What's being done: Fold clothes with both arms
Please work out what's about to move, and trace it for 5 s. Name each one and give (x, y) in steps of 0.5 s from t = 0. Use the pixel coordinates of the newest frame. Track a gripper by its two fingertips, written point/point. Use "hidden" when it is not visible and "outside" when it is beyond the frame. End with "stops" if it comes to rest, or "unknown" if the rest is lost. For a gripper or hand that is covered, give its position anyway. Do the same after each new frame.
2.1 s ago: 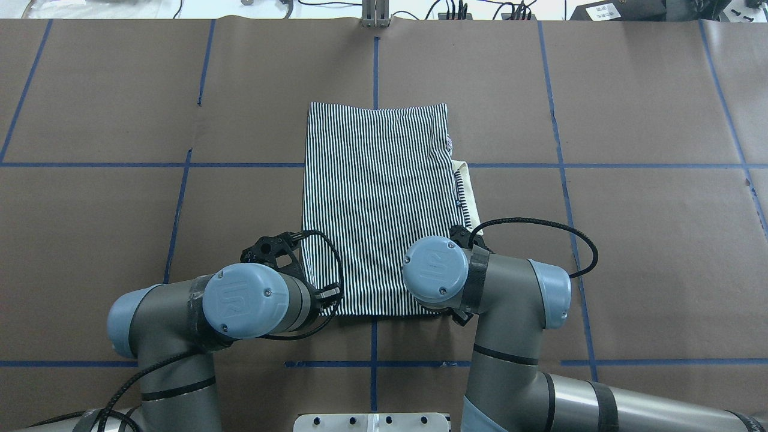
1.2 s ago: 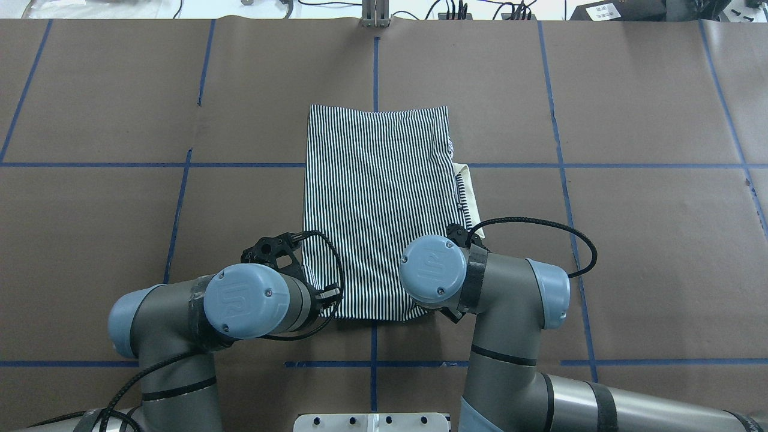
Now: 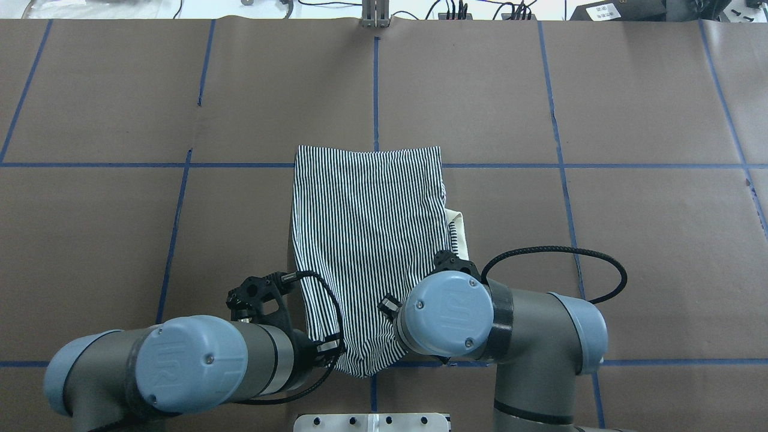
striped shirt: (373, 256) (372, 252) (371, 249) (370, 245) (371, 238) (372, 225) (373, 212) (373, 208) stops
robot's left gripper: (324, 354)/(325, 354) (315, 364)/(316, 364) (302, 304)/(303, 303) (313, 290)/(314, 289) (316, 276)/(317, 275) (295, 198)/(297, 196) (263, 158)/(294, 134) (254, 153)/(292, 127) (239, 148)/(278, 122) (232, 147)/(272, 121) (232, 147)/(272, 121)
robot's right gripper: (407, 330)/(410, 333) (412, 340)/(415, 342) (420, 301)/(423, 303) (412, 284)/(414, 286) (409, 262)/(412, 264) (405, 186)/(408, 189) (408, 116)/(430, 133) (415, 103)/(451, 125) (403, 142)/(444, 148) (403, 165)/(444, 156) (435, 133)/(475, 119)

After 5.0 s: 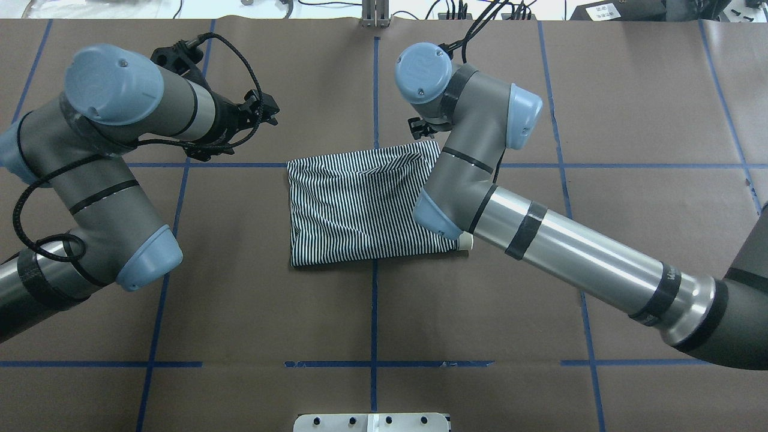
robot's left gripper: (232, 147)/(272, 121) (216, 134)/(258, 111) (73, 80)/(126, 73) outside outside outside outside outside outside outside outside
robot's right gripper: (434, 134)/(474, 119) (498, 100)/(540, 83) (648, 82)/(697, 64) outside outside outside outside outside outside stops

